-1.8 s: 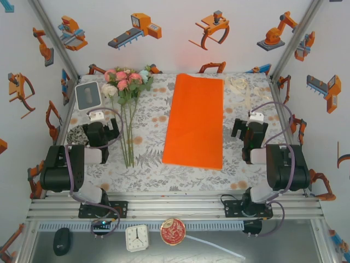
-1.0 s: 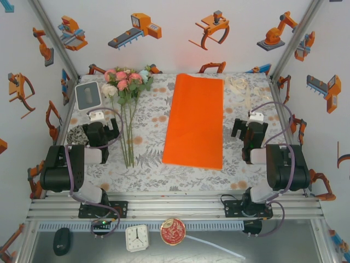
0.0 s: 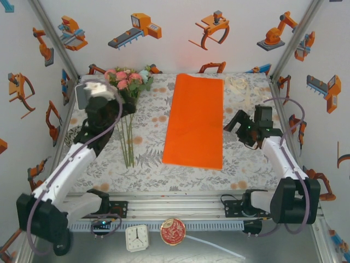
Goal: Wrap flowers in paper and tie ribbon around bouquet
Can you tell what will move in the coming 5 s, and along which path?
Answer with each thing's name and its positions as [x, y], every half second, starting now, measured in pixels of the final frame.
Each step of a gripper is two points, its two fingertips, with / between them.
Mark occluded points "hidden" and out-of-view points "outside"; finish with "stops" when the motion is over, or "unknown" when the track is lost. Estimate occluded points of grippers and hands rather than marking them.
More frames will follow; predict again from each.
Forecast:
orange wrapping paper: [195, 122] [195, 122] [195, 122] [196, 122] [197, 122] [200, 123] [201, 123] [194, 118] [191, 116] [188, 114] [184, 112]
robot's left gripper: [108, 96]/[128, 91] [166, 120]/[178, 121] [168, 128]/[178, 129] [169, 128]/[179, 129] [169, 122]/[181, 125] [207, 140]/[214, 152] [180, 116]/[180, 116] [164, 111]/[164, 111] [143, 106]/[143, 106] [130, 104]/[136, 103] [141, 102]/[148, 102]
robot's right gripper: [231, 122]/[244, 132] [222, 135]/[232, 144] [218, 134]/[227, 144] [216, 136]/[222, 145] [219, 137]/[219, 137] [221, 131]/[221, 131] [232, 122]/[234, 125] [218, 136]/[218, 136] [217, 148]/[217, 148] [225, 134]/[228, 135] [228, 117]/[228, 117]

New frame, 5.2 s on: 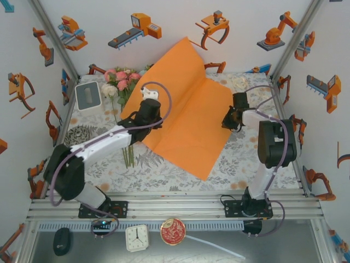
orange wrapping paper: [183, 111] [186, 120] [190, 129] stops
white flower: [116, 121] [116, 121] [116, 121] [116, 121] [116, 121] [116, 121] [134, 111] [156, 98] [178, 86] [183, 94] [185, 108]
robot's left gripper: [156, 110]/[156, 110] [161, 117]/[161, 117] [163, 115]/[166, 115] [136, 90]/[143, 90] [106, 106]/[113, 104] [108, 107]/[113, 105] [111, 107]/[111, 107] [104, 82]/[104, 82] [171, 64]/[171, 64] [183, 89]/[183, 89] [180, 91]/[184, 90]
robot's right gripper: [228, 120]/[228, 120] [234, 135]/[234, 135] [235, 139]/[235, 139] [228, 131]/[229, 132] [210, 128]/[213, 130] [209, 126]/[213, 128] [212, 123]/[215, 126] [214, 117]/[220, 120] [212, 116]/[223, 120] [213, 120]/[224, 124] [212, 121]/[224, 124]

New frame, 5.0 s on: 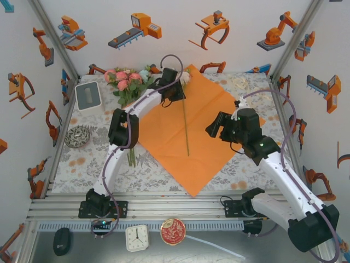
pink flower with bud: [122, 111] [122, 111] [122, 111] [121, 111] [119, 111] [118, 111] [107, 95] [119, 59] [179, 68] [188, 86] [192, 96]
peach flower: [126, 111] [126, 111] [126, 111] [126, 111] [125, 111] [125, 111] [119, 99] [129, 73] [172, 75] [178, 91] [182, 101]
robot's left gripper: [180, 91]/[184, 90] [139, 74]/[145, 72] [109, 97]/[115, 95] [114, 102]/[119, 100] [118, 104]/[123, 103] [118, 106]/[118, 106] [105, 85]/[105, 85] [121, 62]/[121, 62] [187, 70]/[187, 70] [182, 89]/[182, 89] [179, 94]/[181, 94]

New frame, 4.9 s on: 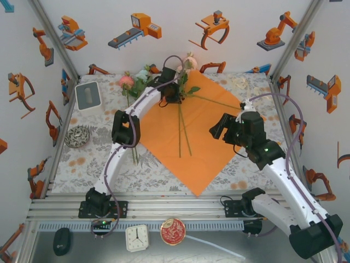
pink flower with bud: [192, 96] [191, 95] [191, 95] [191, 98] [191, 98] [190, 104] [188, 100] [185, 97] [182, 97] [178, 101] [175, 105]
peach flower: [182, 101] [182, 102] [182, 102] [183, 107] stops
robot's left gripper: [180, 95]/[180, 95] [175, 87]/[181, 87] [160, 104]/[168, 107] [148, 130]/[160, 139] [144, 129]/[158, 137] [142, 129]/[156, 136] [136, 127]/[151, 134] [130, 125]/[146, 129] [130, 125]/[146, 128] [127, 124]/[144, 126] [110, 104]/[120, 102]
robot's right gripper: [217, 122]/[228, 126] [218, 118]/[231, 121] [207, 100]/[221, 94] [209, 102]/[219, 95] [207, 101]/[211, 98] [199, 109]/[199, 109] [194, 101]/[194, 101] [195, 95]/[195, 95] [188, 101]/[188, 101] [185, 102]/[192, 103] [191, 95]/[201, 96]

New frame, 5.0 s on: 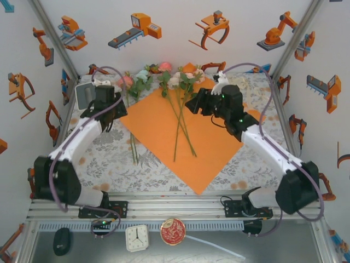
coral pink flower: [129, 112] [129, 112] [129, 112] [145, 101] [171, 82] [186, 85] [191, 101] [187, 101] stops
robot's left gripper: [109, 105]/[120, 102] [121, 100]/[128, 99] [126, 95]/[129, 94] [116, 87]/[117, 87] [131, 54]/[132, 54] [201, 74]/[202, 74] [187, 79]/[190, 79] [172, 70]/[180, 70] [114, 75]/[122, 75] [129, 87]/[138, 87] [132, 92]/[139, 92]
robot's right gripper: [191, 95]/[200, 96] [201, 107]/[211, 108] [202, 108]/[211, 109] [204, 109]/[213, 109] [205, 107]/[214, 108] [212, 109]/[221, 109] [212, 112]/[221, 112] [212, 113]/[222, 114] [208, 113]/[218, 115] stops

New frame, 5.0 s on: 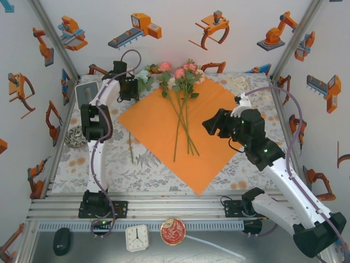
light blue flower: [136, 110] [130, 109] [128, 102] [177, 76] [199, 96] [202, 104] [203, 107] stops
robot's left gripper: [132, 92]/[139, 92] [131, 94]/[134, 93] [122, 84]/[123, 84] [157, 55]/[158, 55] [200, 78]/[201, 78] [196, 75]/[201, 76] [183, 66]/[191, 68] [147, 111]/[160, 112] [155, 137]/[168, 147] [168, 147]/[176, 162] [185, 163]/[187, 183]
robot's right gripper: [210, 114]/[219, 115] [214, 114]/[224, 115] [206, 116]/[214, 116] [202, 117]/[211, 116] [208, 124]/[216, 123] [208, 125]/[217, 125] [214, 126]/[224, 127] [219, 139]/[230, 144] [217, 157]/[226, 164] [219, 157]/[219, 157] [218, 153]/[218, 153]

